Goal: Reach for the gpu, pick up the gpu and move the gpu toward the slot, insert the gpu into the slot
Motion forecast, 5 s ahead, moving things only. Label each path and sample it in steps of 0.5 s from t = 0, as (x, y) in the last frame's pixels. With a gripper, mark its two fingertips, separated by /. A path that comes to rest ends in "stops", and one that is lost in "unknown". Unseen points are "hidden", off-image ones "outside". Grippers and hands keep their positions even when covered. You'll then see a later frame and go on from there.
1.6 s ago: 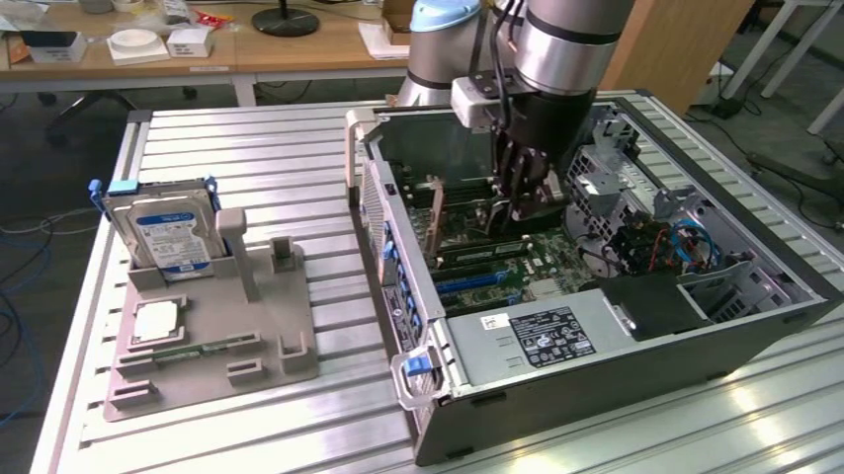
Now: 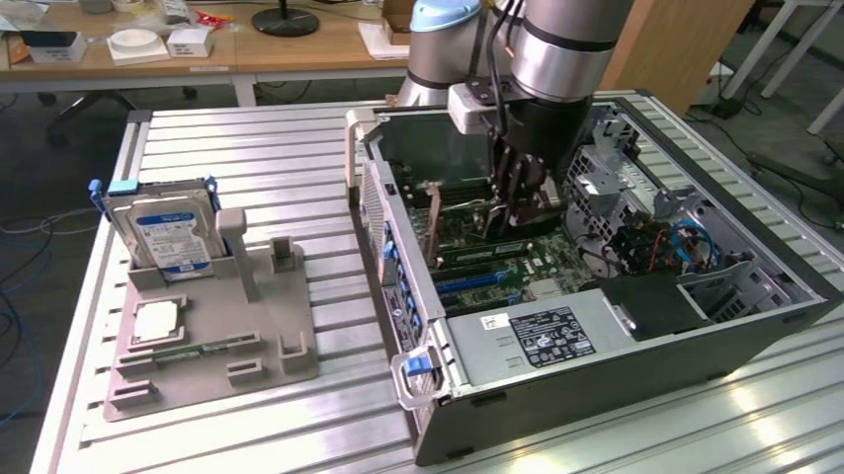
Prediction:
graphics card: (493, 226) (492, 230) (491, 234) (490, 238) (489, 241) (488, 243) (488, 244) (488, 244) (486, 246) (483, 248) (480, 251)
gripper: (501, 223)/(507, 234) (500, 228)/(505, 239) (499, 231)/(504, 241) (497, 233)/(503, 244) (496, 237)/(502, 247) (495, 240)/(501, 250) (495, 241)/(500, 251) (495, 241)/(500, 252) (493, 243)/(498, 253) (491, 246)/(496, 256) (489, 249)/(494, 259)

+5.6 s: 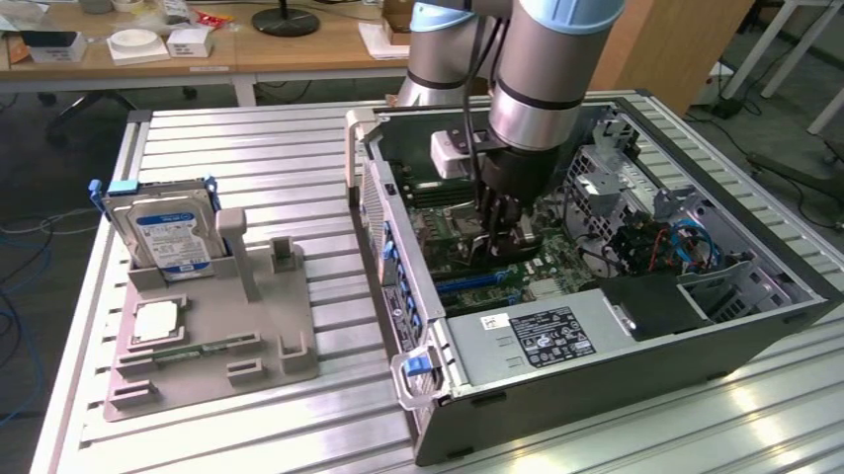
gripper: (486, 251)/(491, 261) (484, 253)/(489, 263) (482, 255)/(487, 266) (479, 258)/(484, 268) (477, 260)/(481, 271) stops

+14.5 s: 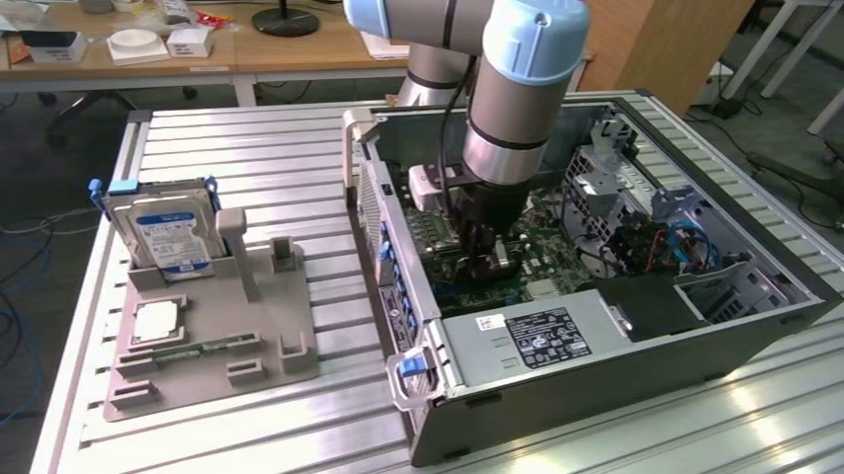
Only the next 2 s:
gripper: (466, 269)/(472, 284) (468, 262)/(474, 277) (471, 251)/(478, 266) (473, 251)/(478, 261) (475, 256)/(475, 256)

